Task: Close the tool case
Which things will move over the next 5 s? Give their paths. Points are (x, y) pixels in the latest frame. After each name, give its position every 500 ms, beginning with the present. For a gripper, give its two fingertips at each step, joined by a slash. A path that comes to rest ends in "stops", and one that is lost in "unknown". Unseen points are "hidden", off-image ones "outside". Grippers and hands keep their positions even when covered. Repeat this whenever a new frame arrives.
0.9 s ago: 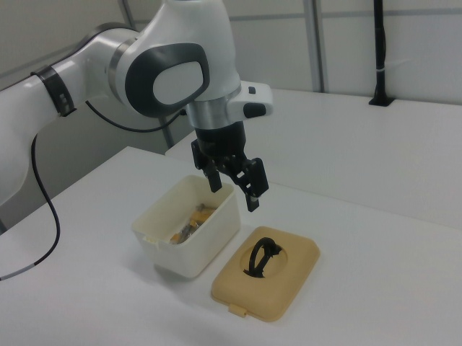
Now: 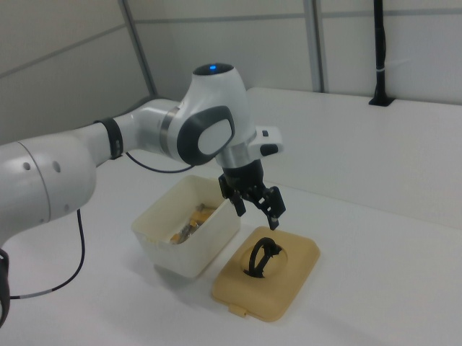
tan lid with black handle: (266, 272) (266, 272) (266, 272) (267, 272) (267, 269) (258, 248) (248, 227) (226, 214) (206, 209) (194, 208) (182, 208)
gripper: (274, 227)/(244, 215) (277, 246)/(248, 235) (276, 256)/(249, 247) (269, 261)/(257, 256) (265, 256)/(263, 255) (260, 232)/(258, 231) (246, 210)/(244, 209) (220, 198)/(217, 198) (197, 193)/(195, 192) (186, 191)/(184, 190) (177, 193)/(175, 193)

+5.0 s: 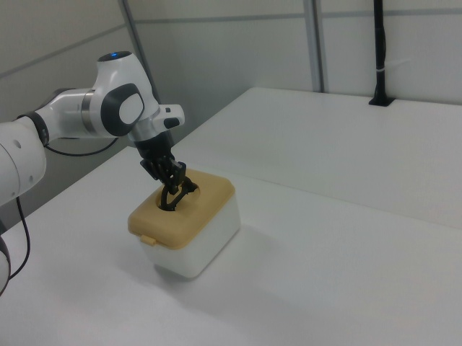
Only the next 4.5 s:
gripper: (177, 193)/(175, 193) (182, 195)/(167, 191) (177, 191)/(152, 184) (185, 178)/(158, 171) (216, 189)/(187, 179) (241, 200)/(210, 187) (242, 201)/(210, 188) (242, 204)/(210, 190) (247, 206)/(215, 192) (247, 207)/(215, 193)

